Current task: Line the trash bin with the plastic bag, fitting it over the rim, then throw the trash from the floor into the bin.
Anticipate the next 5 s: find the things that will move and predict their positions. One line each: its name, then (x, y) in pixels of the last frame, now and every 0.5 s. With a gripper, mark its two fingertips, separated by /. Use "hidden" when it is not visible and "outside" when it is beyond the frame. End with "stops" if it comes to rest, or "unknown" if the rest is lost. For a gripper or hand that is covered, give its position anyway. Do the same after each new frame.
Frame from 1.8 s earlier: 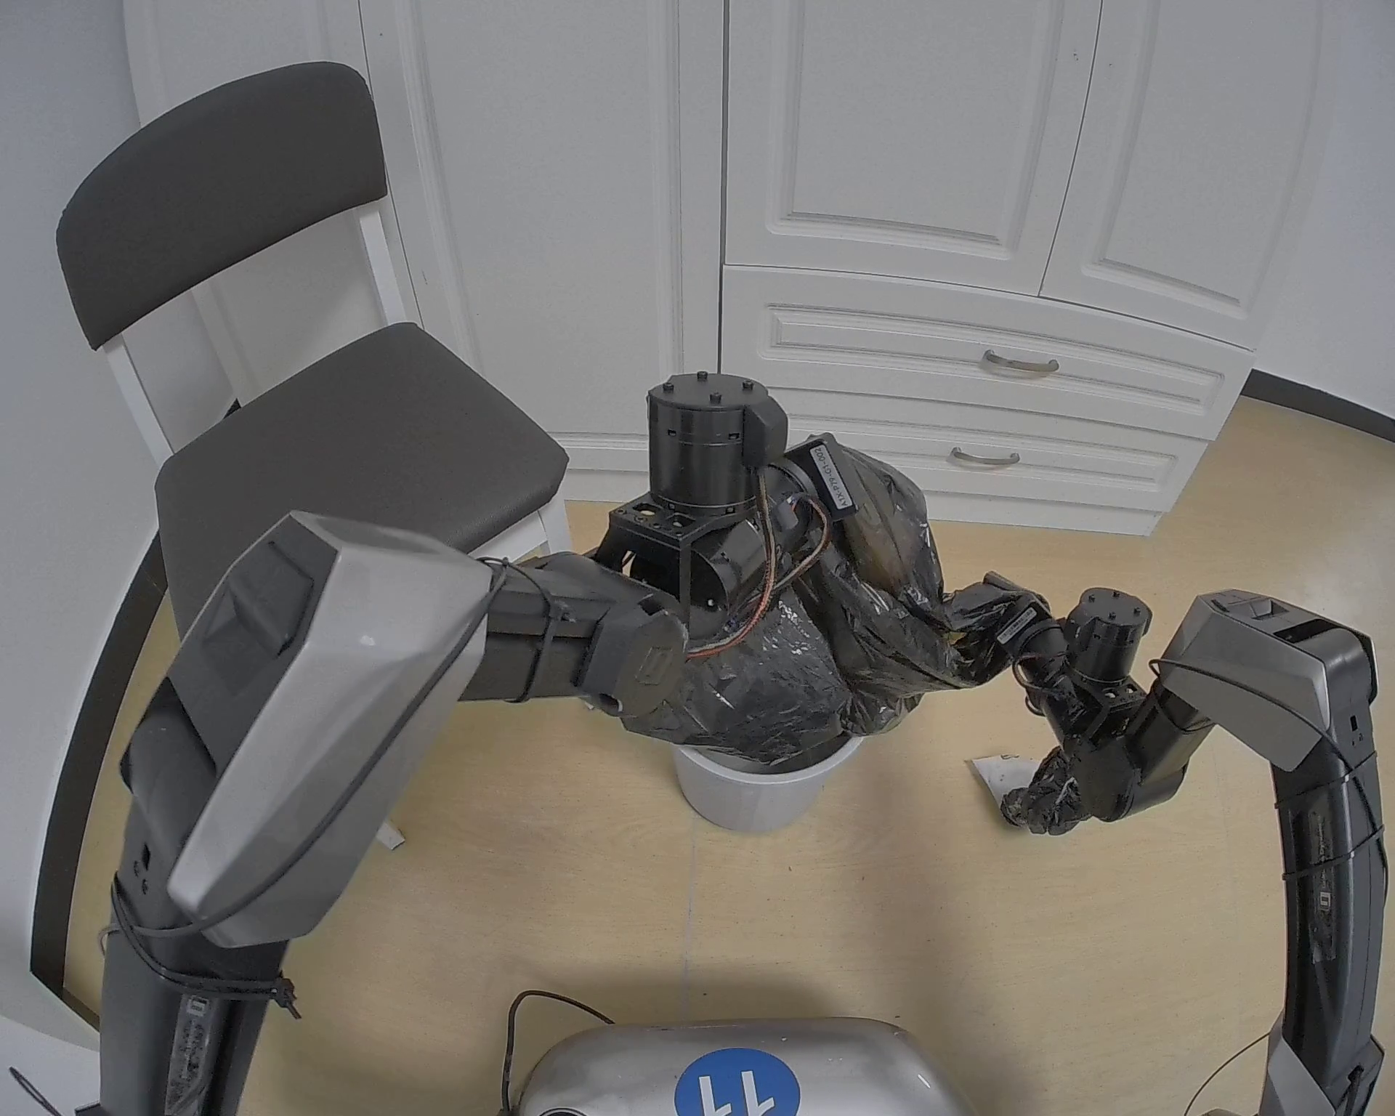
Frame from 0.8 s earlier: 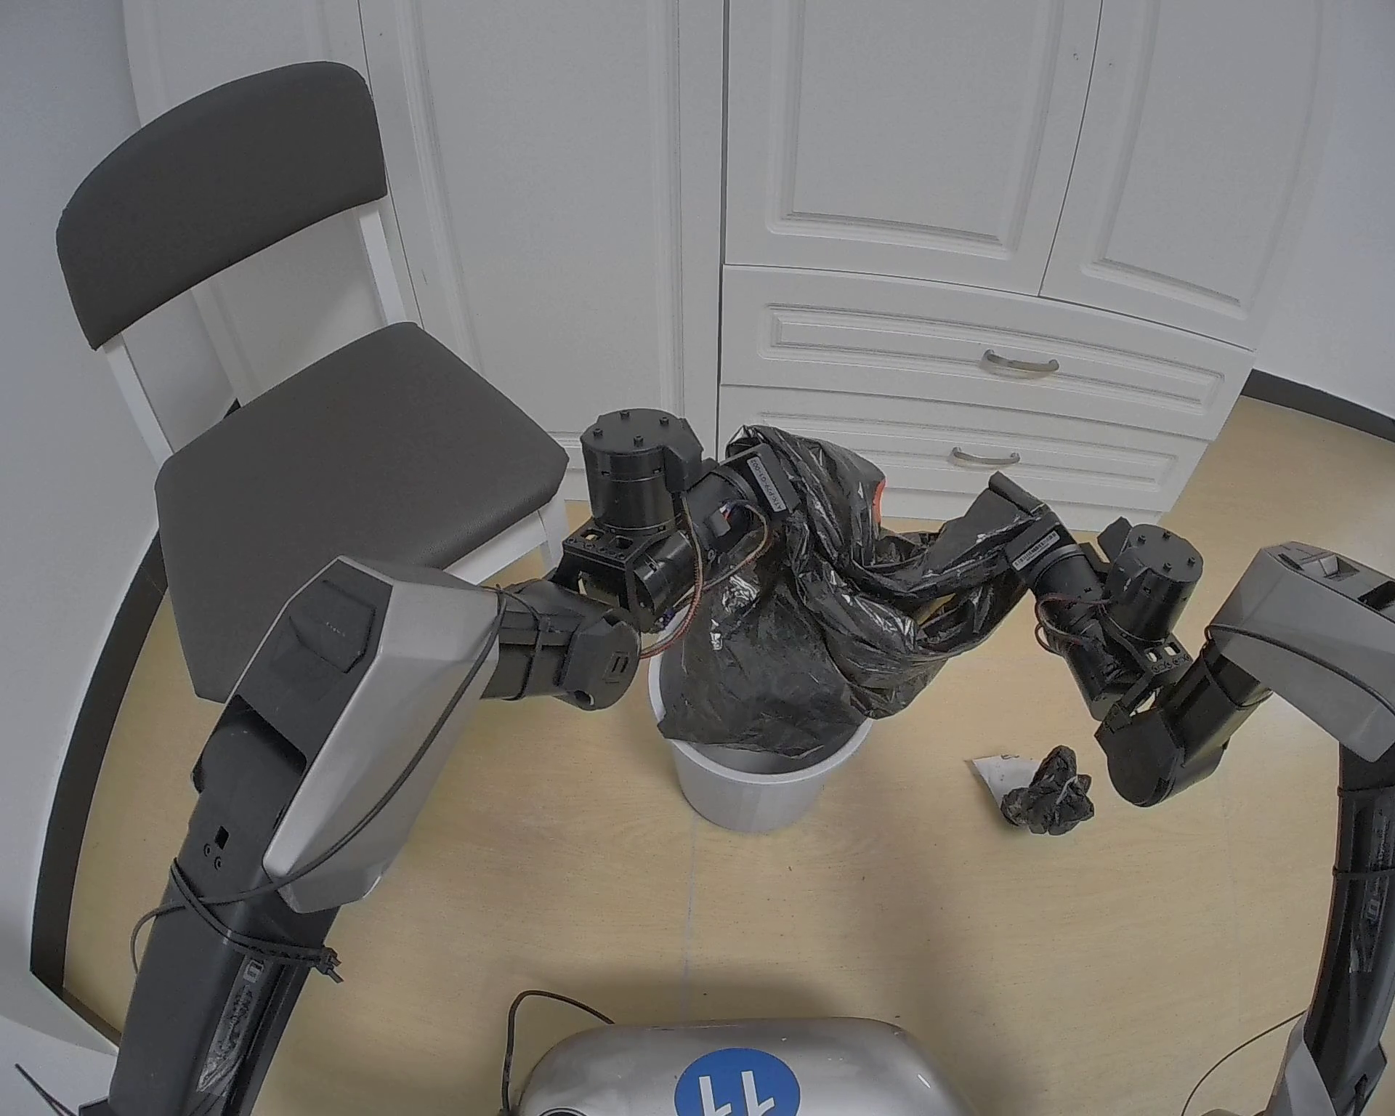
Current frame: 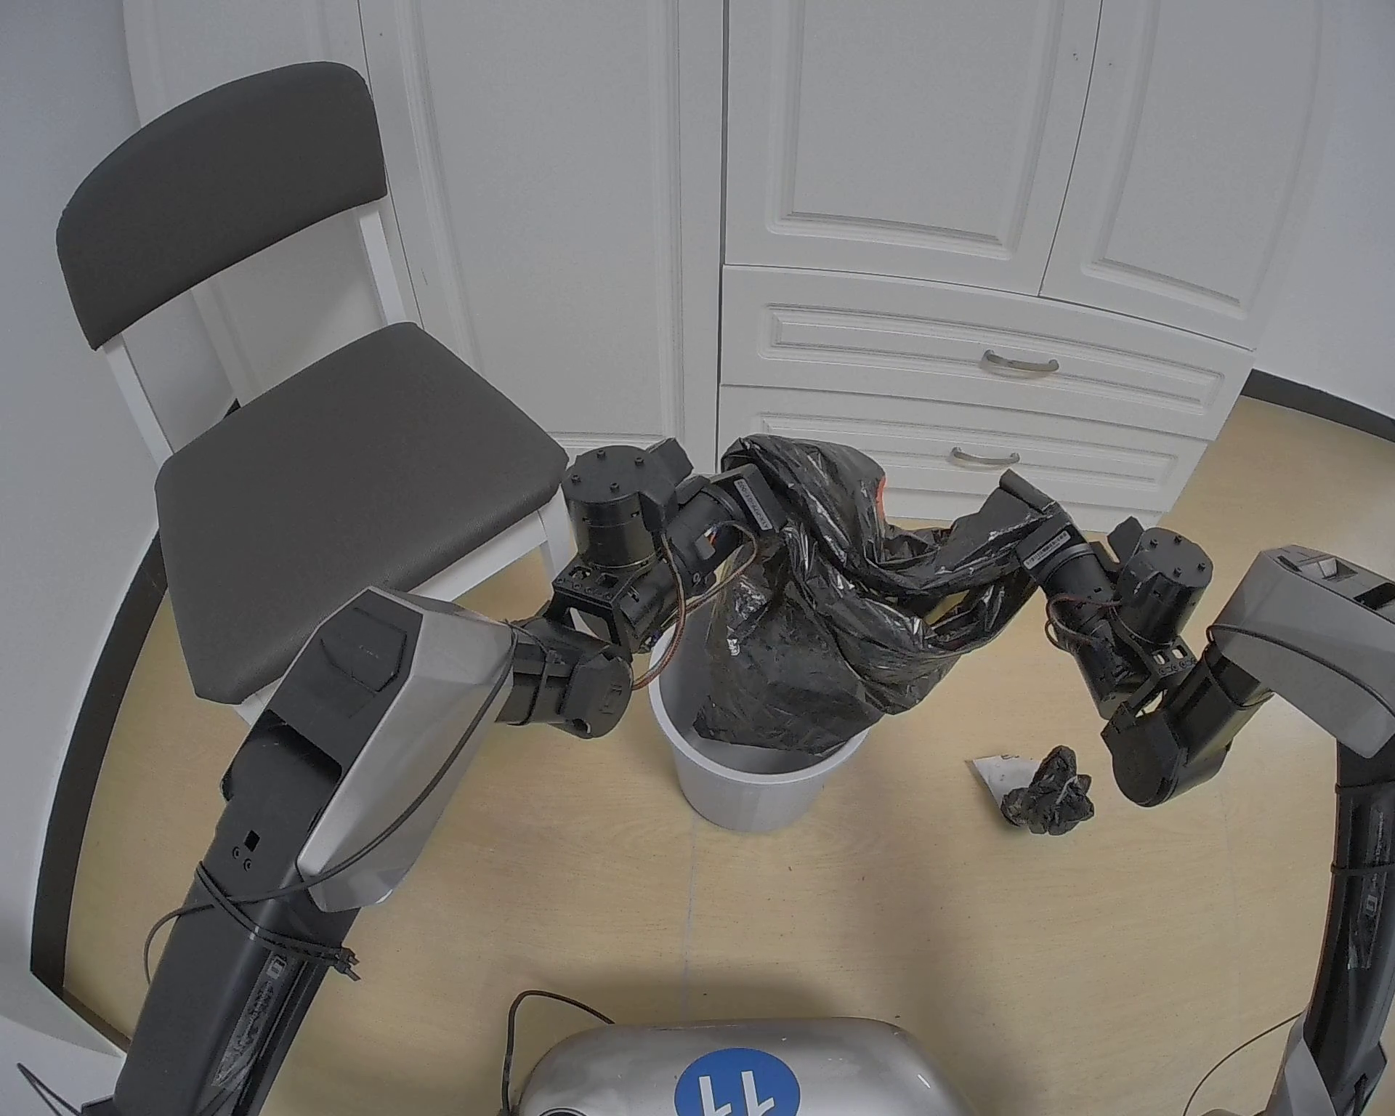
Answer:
black plastic bag: (844, 593) (818, 620) (794, 647) (775, 675) (763, 668) (754, 663) (754, 699) (752, 710) (761, 697) stops
robot's left gripper: (771, 456)/(775, 454) (732, 476)/(736, 475) (700, 536)/(705, 534) (667, 572)/(671, 570) (624, 614)/(629, 613) (614, 595)/(619, 592) (630, 651)/(635, 648) (621, 678)/(626, 675) (632, 669)/(637, 667) (611, 651)/(615, 648) (588, 686)/(593, 684)
robot's right gripper: (1031, 505)/(1034, 508) (984, 559)/(986, 561) (933, 603)/(937, 605) (905, 675)/(909, 677) (893, 619)/(898, 623) (882, 634)/(885, 637) (894, 681)/(898, 684) (896, 690)/(900, 693) (901, 646)/(904, 649) (934, 593)/(937, 597) (968, 649)/(972, 651)

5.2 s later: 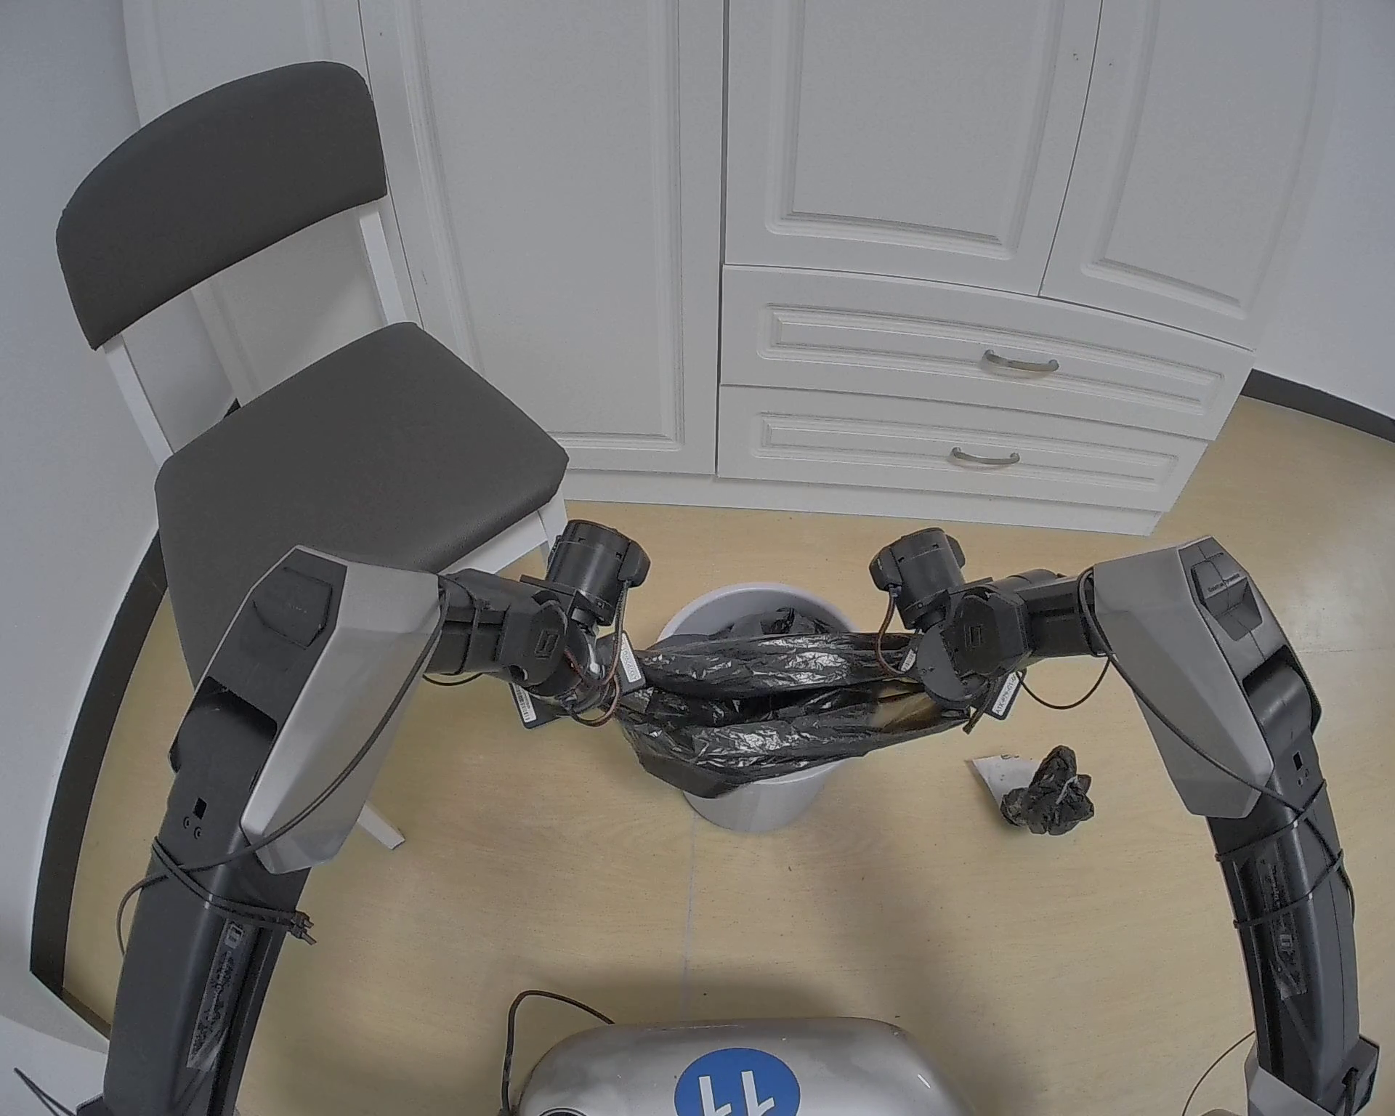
robot's left gripper: (587, 691)/(592, 689) (581, 680)/(587, 678) (600, 689)/(605, 687) (594, 692)/(599, 690) (600, 666)/(605, 665) (605, 671)/(611, 669) (588, 716)/(617, 711) (532, 750)/(633, 756) (548, 746)/(642, 819) (607, 668)/(674, 763) (644, 642)/(702, 732)
robot's right gripper: (966, 675)/(970, 677) (992, 686)/(996, 687) (969, 700)/(974, 702) (956, 709)/(971, 714) (921, 668)/(1003, 697) (954, 662)/(1029, 663) (952, 651)/(1043, 637) (969, 633)/(1067, 609) (977, 703)/(1077, 655) (987, 721)/(1087, 677) (1027, 659)/(1125, 638)

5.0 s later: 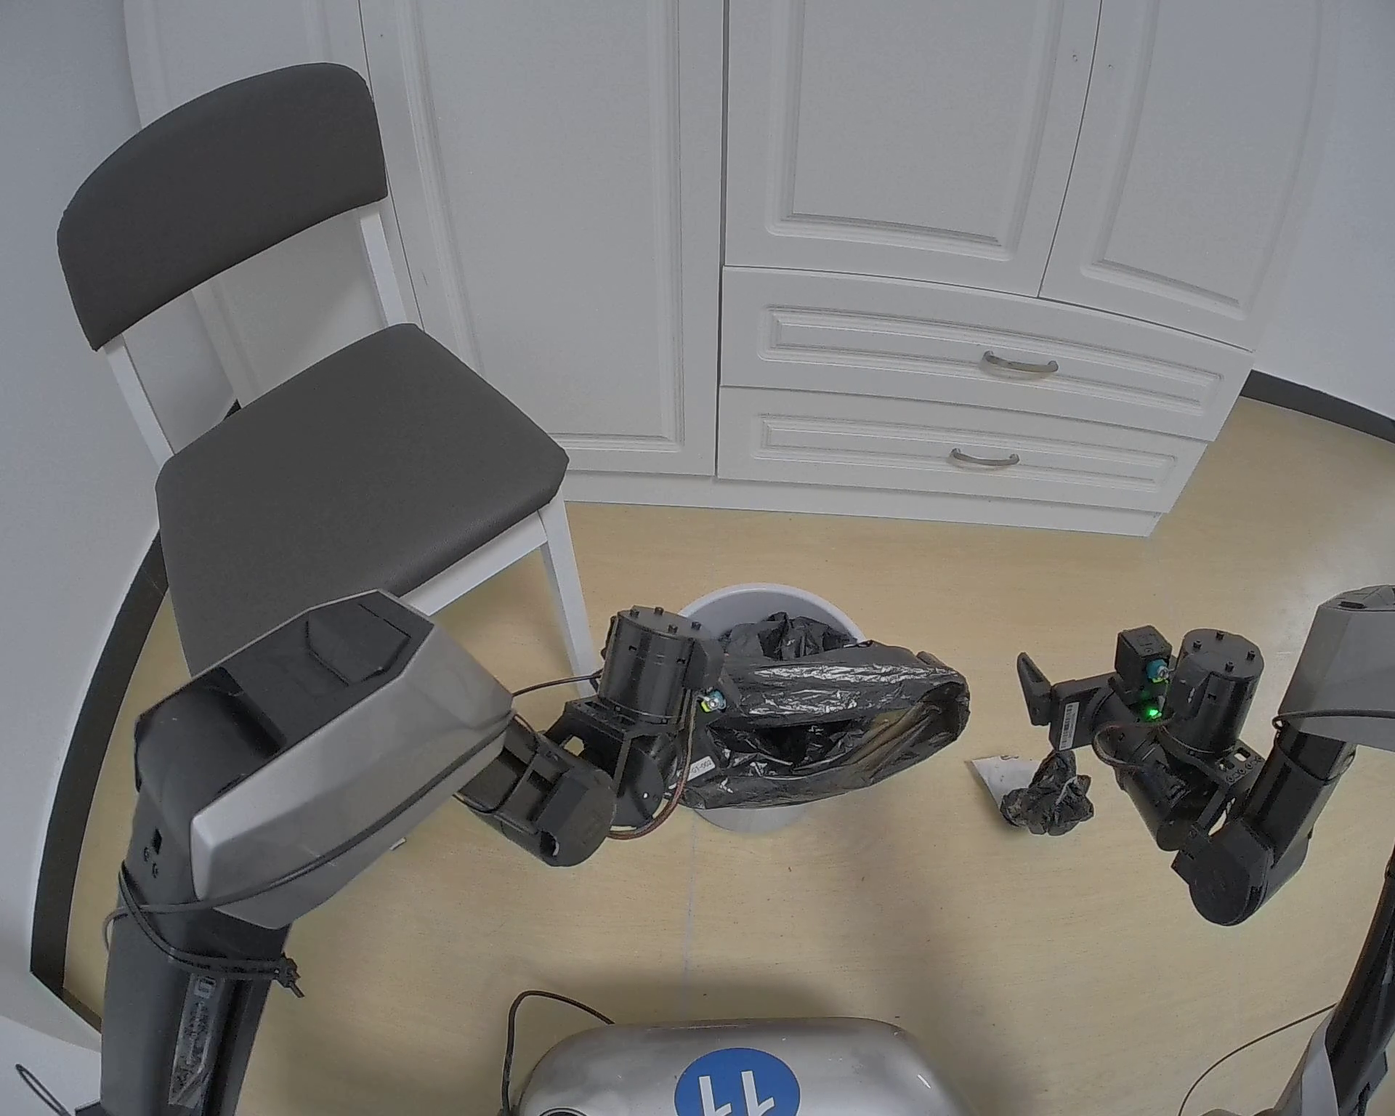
black plastic bag: (780, 711) (782, 711) (786, 693) (786, 680) (781, 676) stops
robot's left gripper: (644, 642)/(702, 732) (689, 640)/(709, 667) (711, 556)/(716, 560) (654, 553)/(659, 554) (648, 557)/(656, 559) (639, 522)/(736, 551) (624, 627)/(722, 669) (590, 623)/(715, 658) (586, 621)/(712, 614) (560, 629)/(679, 613) (562, 629)/(680, 613)
robot's right gripper: (1027, 659)/(1125, 638) (1052, 627)/(1149, 611) (1060, 618)/(1156, 604) (1030, 645)/(1127, 625) (1026, 651)/(1123, 630) (1019, 667)/(1117, 642) (1022, 659)/(1121, 634) (939, 637)/(1043, 605) (835, 656)/(937, 635) (808, 626)/(907, 628) (831, 568)/(921, 585)

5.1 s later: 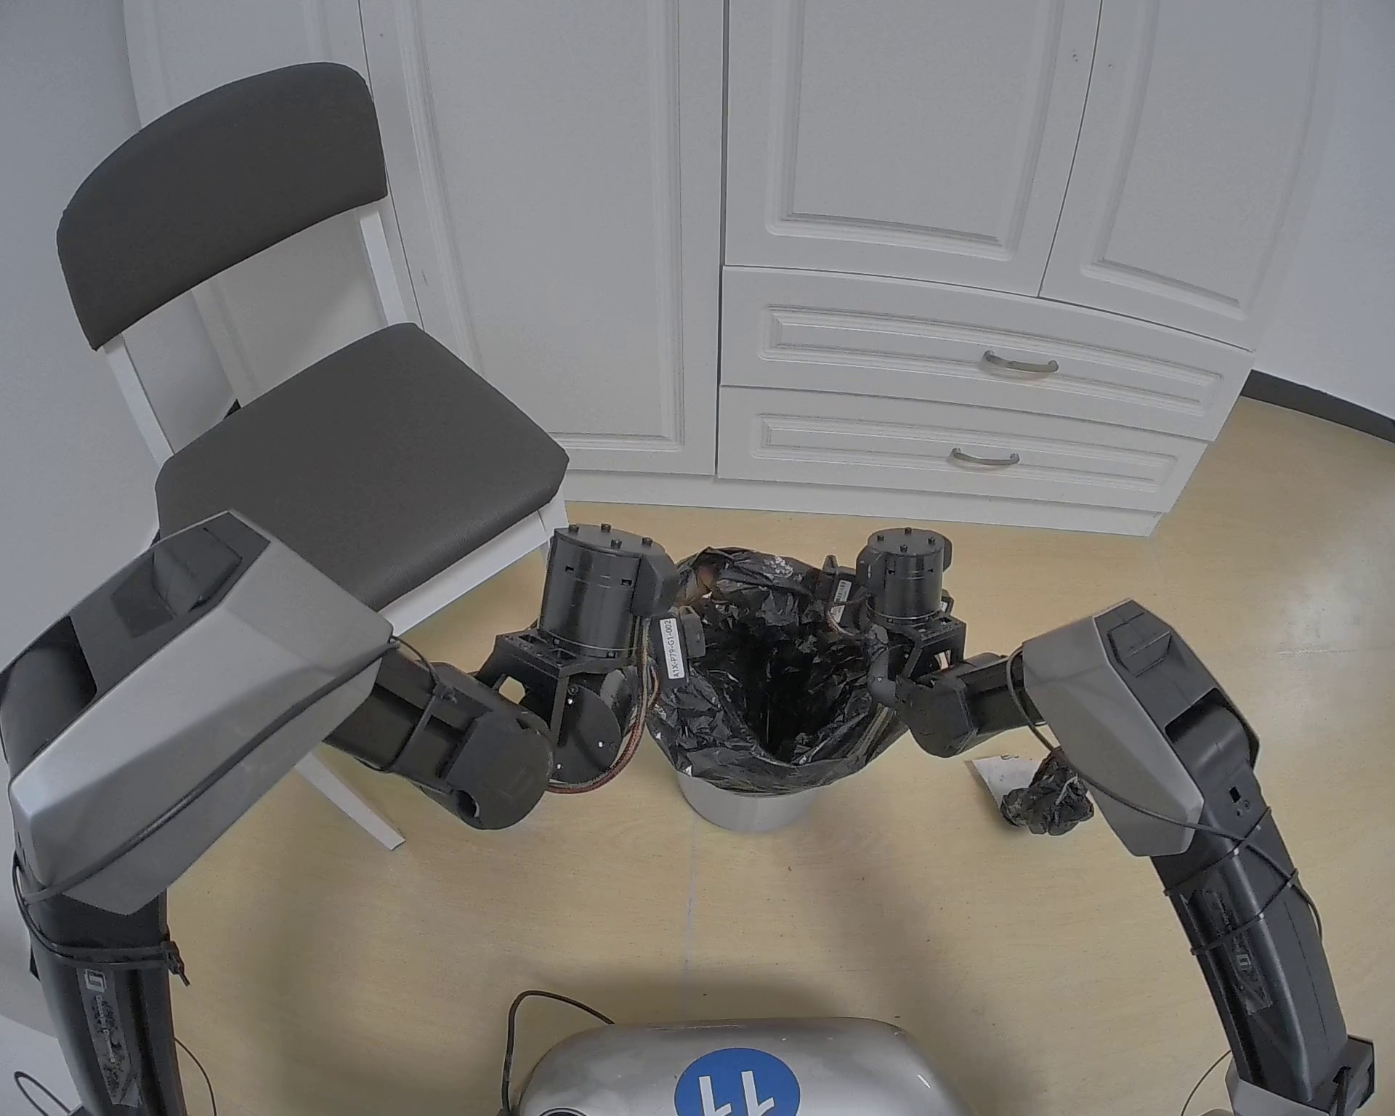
robot's left gripper: (563, 629)/(680, 612) (564, 639)/(680, 625) (564, 649)/(680, 638) (563, 654)/(679, 644) (560, 654)/(676, 644) (555, 652)/(671, 642) (555, 655)/(670, 645) (582, 601)/(700, 586) (579, 694)/(692, 691) (569, 703)/(668, 657) (561, 697)/(649, 647)
robot's right gripper: (837, 561)/(924, 581) (830, 519)/(913, 550) (839, 620)/(931, 626) (843, 658)/(937, 655) (833, 711)/(931, 694) (845, 627)/(936, 630) (845, 584)/(929, 609) (844, 587)/(933, 608) (867, 574)/(961, 591) (882, 621)/(970, 632) (872, 604)/(953, 627)

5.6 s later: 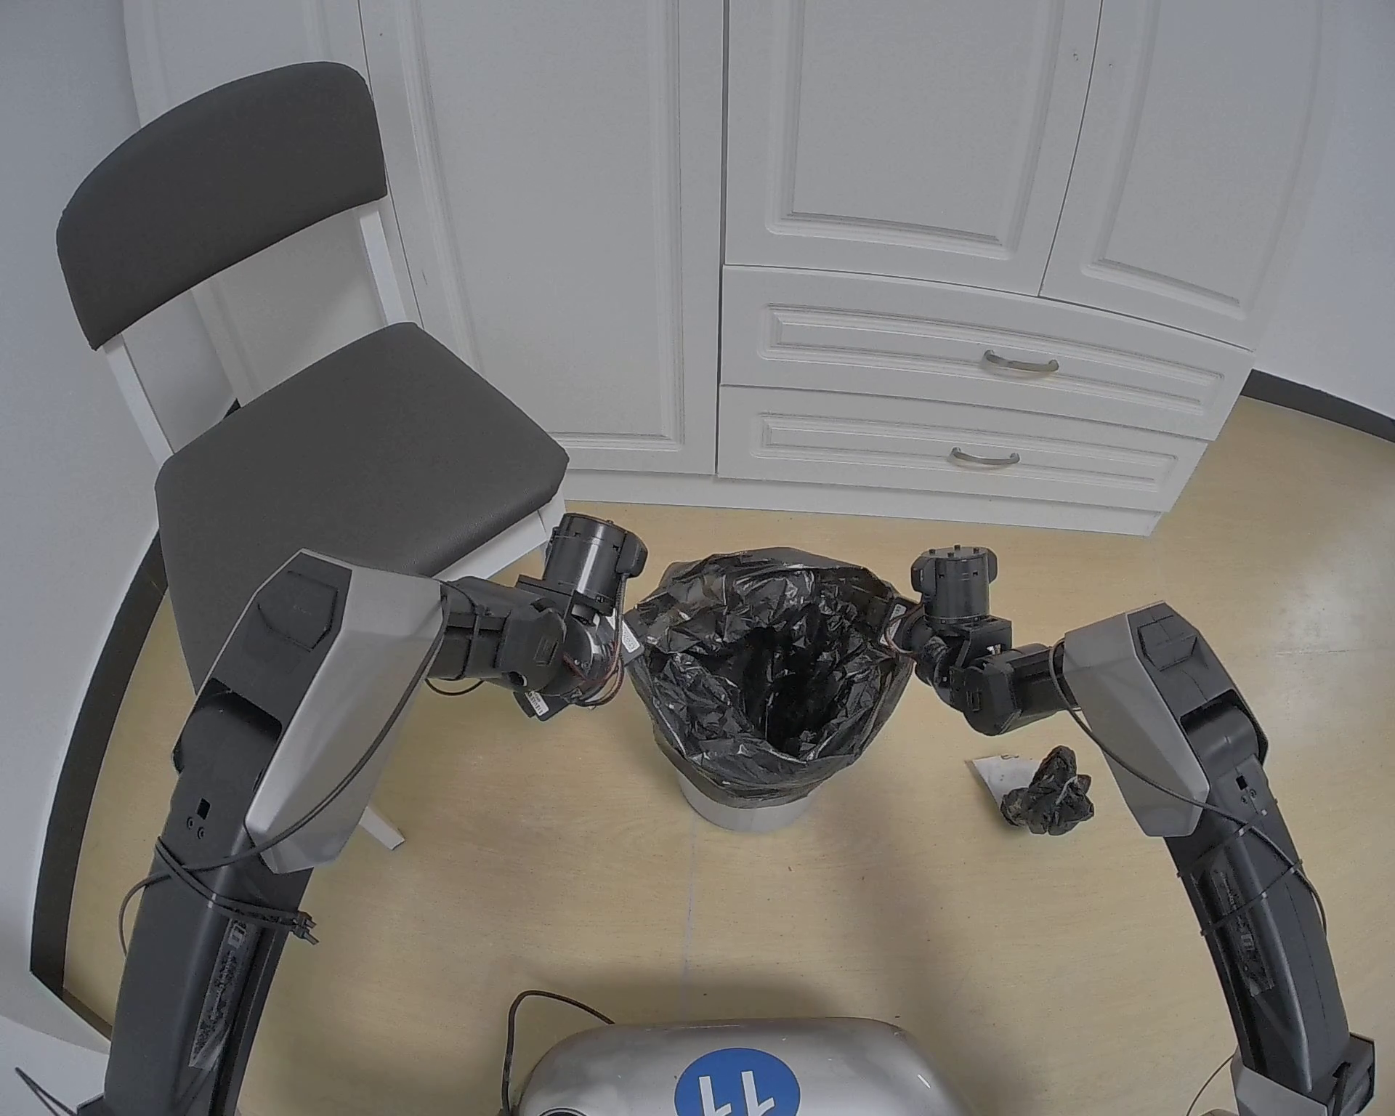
black plastic bag: (767, 678) (764, 683) (756, 718) (756, 726) (758, 726) (755, 735) (748, 761) (743, 775) stops
white trash bin: (758, 706) (755, 710) (749, 726) (748, 730) (749, 730) (748, 739) (744, 765) (740, 779) stops
robot's left gripper: (552, 692)/(631, 638) (549, 700)/(628, 646) (548, 700)/(626, 647) (546, 700)/(625, 647) (549, 702)/(627, 649) (550, 719)/(630, 673) (534, 749)/(617, 714) (525, 761)/(610, 733) (512, 768)/(596, 746) (507, 726)/(596, 697) (531, 717)/(628, 690)
robot's right gripper: (880, 602)/(955, 631) (870, 620)/(943, 648) (868, 696)/(947, 707) (876, 674)/(957, 681) (865, 643)/(944, 662) (854, 645)/(930, 667) (853, 670)/(927, 689) (854, 674)/(927, 693) (853, 678)/(926, 697) (869, 636)/(944, 659) (803, 671)/(890, 686)

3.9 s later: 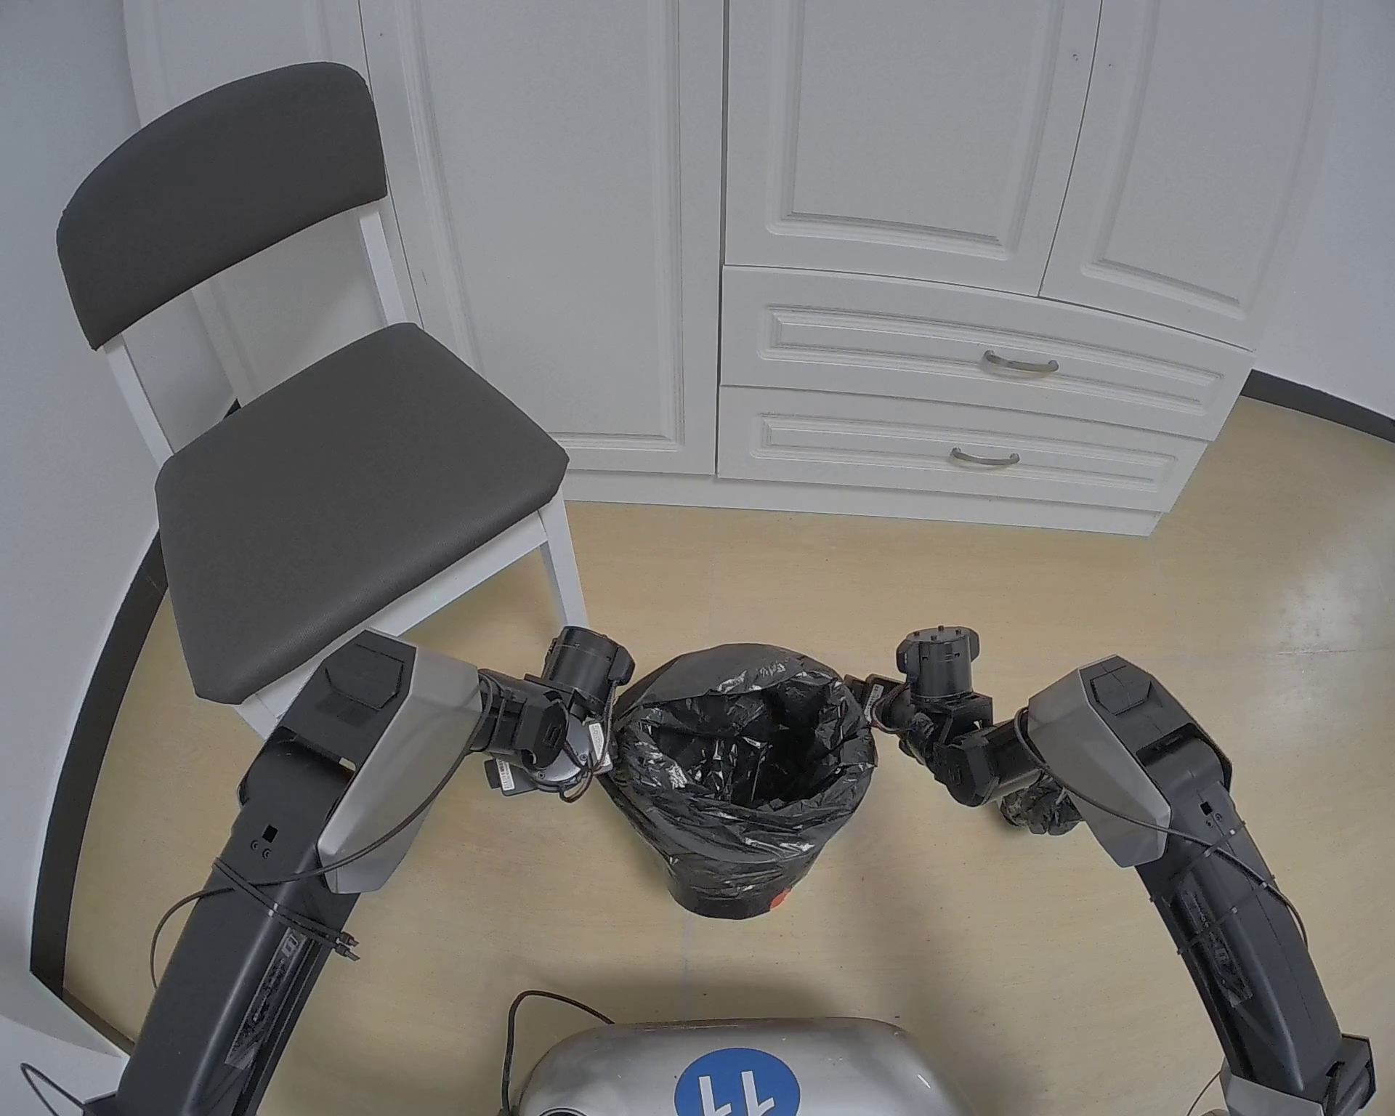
black plastic bag: (739, 776) (737, 777) (735, 778) (733, 778) (732, 782) (736, 783) (741, 780) (743, 774) (741, 753) (731, 738) (721, 724)
white trash bin: (739, 780) (739, 780) (739, 780) (739, 780) (740, 784) (744, 784) (748, 780) (750, 774) (748, 754) (739, 740) (730, 726)
robot's left gripper: (509, 773)/(594, 752) (509, 738)/(597, 710) (524, 715)/(620, 687) (532, 709)/(632, 684) (531, 705)/(632, 682) (530, 703)/(632, 680) (531, 703)/(633, 680) (532, 703)/(634, 679) (533, 703)/(635, 680) (538, 706)/(640, 683) (566, 691)/(665, 662)
robot's right gripper: (852, 680)/(925, 699) (864, 647)/(938, 669) (820, 654)/(905, 671) (791, 734)/(883, 728) (817, 804)/(908, 774) (808, 877)/(897, 825) (810, 890)/(897, 837) (869, 812)/(953, 774) (883, 716)/(968, 703) (861, 659)/(943, 668) (855, 655)/(933, 670)

